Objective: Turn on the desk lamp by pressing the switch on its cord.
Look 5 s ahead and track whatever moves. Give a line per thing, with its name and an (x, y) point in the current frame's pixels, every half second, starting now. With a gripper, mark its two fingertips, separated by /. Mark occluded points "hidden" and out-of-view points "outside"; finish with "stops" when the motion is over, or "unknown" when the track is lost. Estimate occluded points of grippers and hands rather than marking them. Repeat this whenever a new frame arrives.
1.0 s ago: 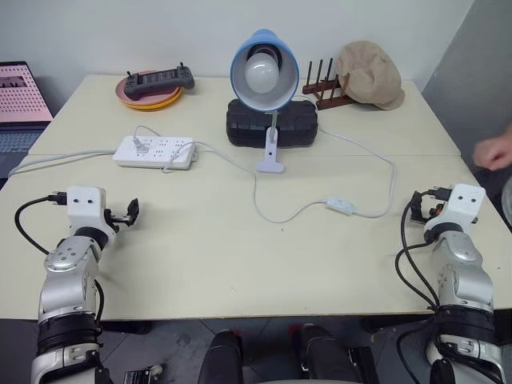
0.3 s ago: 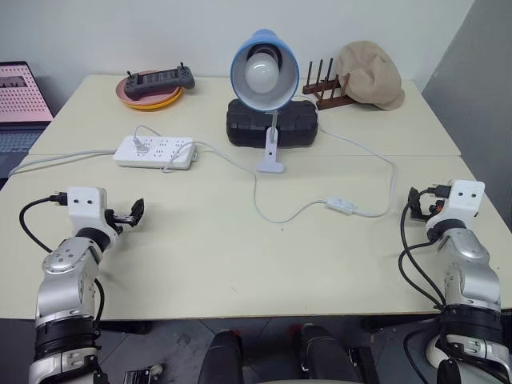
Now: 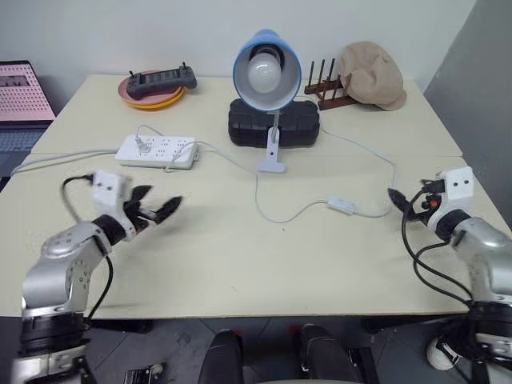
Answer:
white inline cord switch: (340, 206) (336, 204) (336, 204) (336, 202) (293, 173) (287, 181) (284, 189) (283, 189) (282, 188) (286, 186) (302, 196)
left gripper: (182, 197)/(153, 186) (273, 233)/(261, 200) (270, 239)/(258, 206) (273, 232)/(259, 199) (270, 197)/(252, 191) (283, 180)/(278, 179) (288, 180)/(283, 179) (285, 183)/(280, 182) (282, 185)/(278, 184) (276, 195)/(267, 190) (245, 229)/(221, 206)
right gripper: (388, 189)/(421, 181) (334, 211)/(351, 190) (330, 214)/(342, 200) (334, 210)/(342, 201) (291, 185)/(301, 173) (285, 191)/(294, 178) (280, 199)/(290, 186) (279, 199)/(290, 186) (280, 199)/(290, 186) (284, 197)/(294, 184) (302, 207)/(312, 194)

